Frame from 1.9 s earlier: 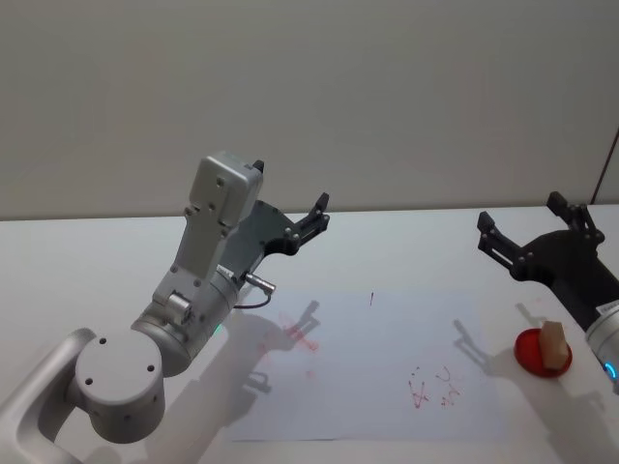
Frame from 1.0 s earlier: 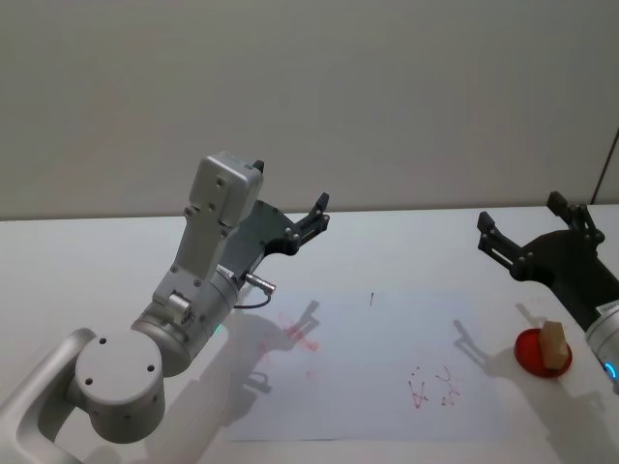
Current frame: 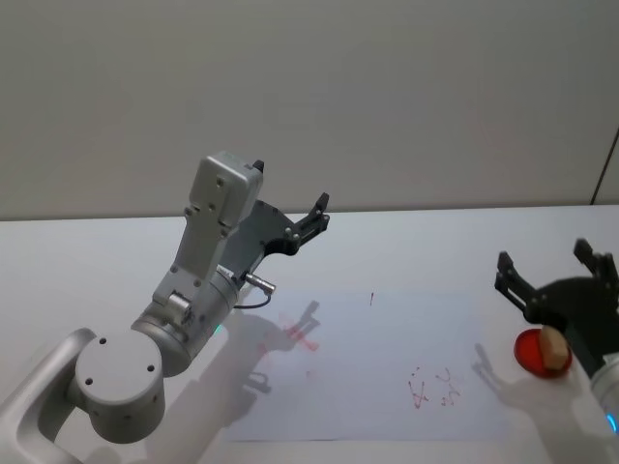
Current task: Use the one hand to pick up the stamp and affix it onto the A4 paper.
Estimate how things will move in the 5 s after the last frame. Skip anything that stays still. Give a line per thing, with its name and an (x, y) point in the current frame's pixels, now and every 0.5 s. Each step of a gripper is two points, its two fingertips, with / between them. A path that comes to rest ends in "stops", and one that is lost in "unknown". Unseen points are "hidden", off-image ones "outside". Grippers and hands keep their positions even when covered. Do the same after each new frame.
wooden stamp block: (553, 345) (553, 345) (553, 345) (553, 345) (553, 345) (553, 345) (555, 345) (550, 339) (514, 319) (460, 292) (430, 313)
robot's right gripper: (502, 251)/(574, 239) (528, 300)/(604, 295) (547, 326)/outside (535, 330)/(608, 324) (522, 337)/(591, 330) (525, 339)/(580, 333) (540, 338)/(563, 336) (542, 337)/(557, 335) (512, 307)/(527, 303) (453, 285)/(466, 279) (419, 311)/(431, 305)

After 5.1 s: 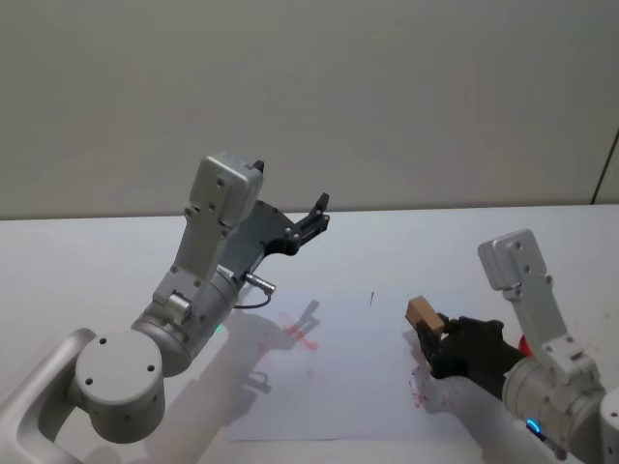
wooden stamp block: (426, 319) (441, 346) (446, 351) (445, 349) (435, 293) (463, 274) (500, 265) (531, 295) (560, 335) (563, 340) (550, 336)
robot's right gripper: (419, 318)/(431, 312) (436, 344)/(448, 339) (442, 357)/(454, 352) (438, 354)/(450, 349) (426, 295)/(438, 289) (448, 228)/(462, 222) (489, 257)/(504, 253) (526, 327)/(541, 323) (559, 357)/(574, 354) (553, 337)/(568, 333) (542, 337)/(557, 333)

